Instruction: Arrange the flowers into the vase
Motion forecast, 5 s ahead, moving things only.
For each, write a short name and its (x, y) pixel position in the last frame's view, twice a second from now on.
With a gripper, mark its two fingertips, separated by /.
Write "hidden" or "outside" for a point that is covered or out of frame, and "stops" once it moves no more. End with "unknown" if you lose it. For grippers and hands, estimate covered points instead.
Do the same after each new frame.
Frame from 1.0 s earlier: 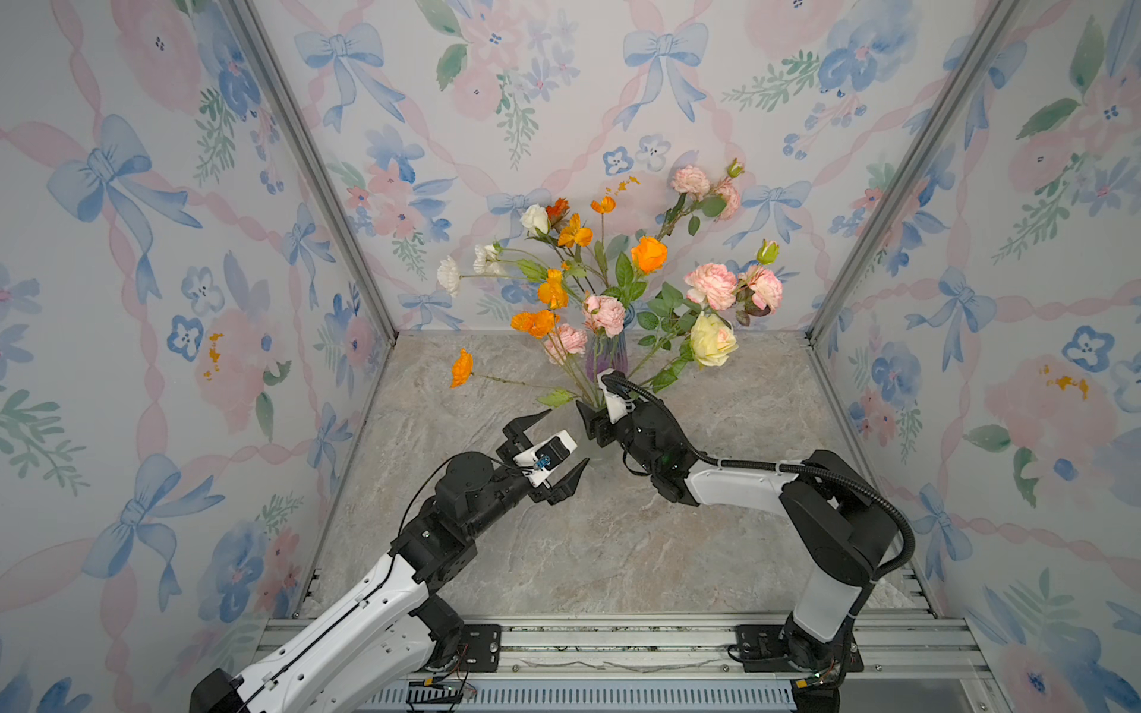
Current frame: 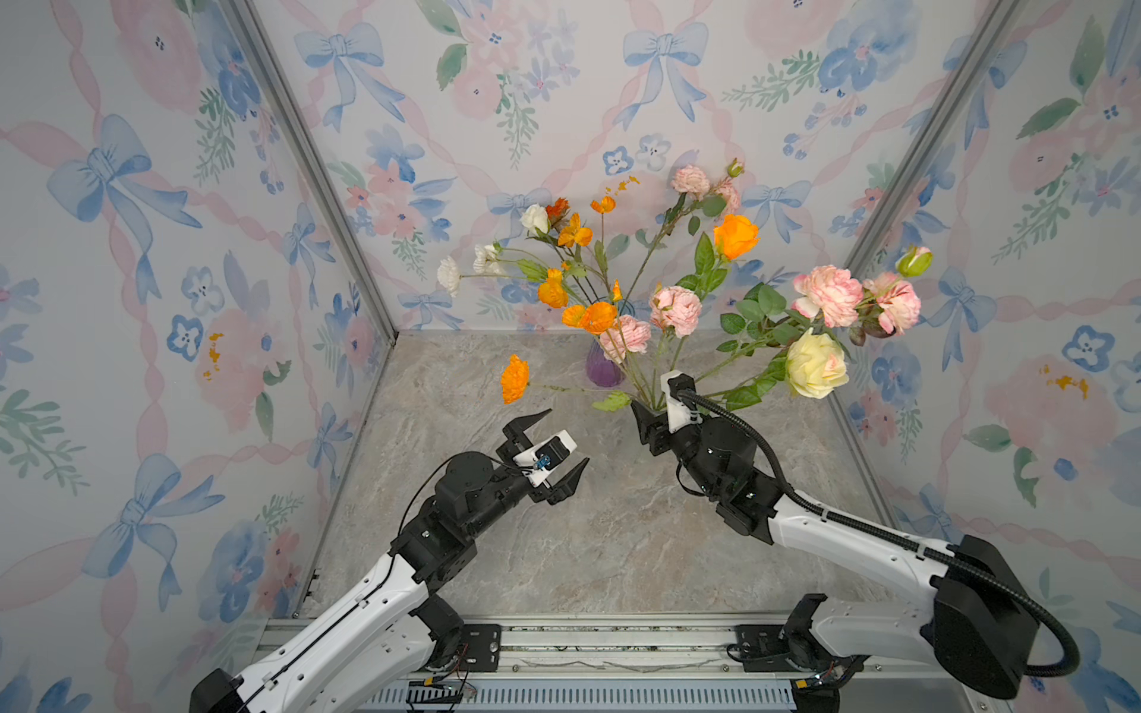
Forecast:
bouquet of pink, yellow and orange flowers: (710, 326) (811, 321) (793, 285) (776, 273) (756, 273) stops
clear glass vase: (656, 428) (720, 403) (718, 364) (709, 349) (701, 349) (699, 351) (698, 358) stops
robot's left gripper: (550, 412)/(585, 458) (561, 417)/(593, 465) (571, 424)/(599, 474) (570, 425)/(598, 474) (569, 425)/(597, 473) (569, 425)/(597, 473) (567, 423)/(596, 472) (557, 416)/(589, 464) (496, 433)/(545, 446) (436, 450)/(483, 445) (440, 436)/(485, 434)
robot's right gripper: (634, 399)/(665, 386) (704, 369)/(739, 366) (708, 336)/(739, 336) (697, 319)/(726, 320) (689, 322)/(717, 323) (687, 317)/(727, 319) (682, 340)/(724, 340) (705, 379)/(752, 383) (753, 428)/(800, 443) (749, 429)/(795, 437) (733, 426)/(776, 428)

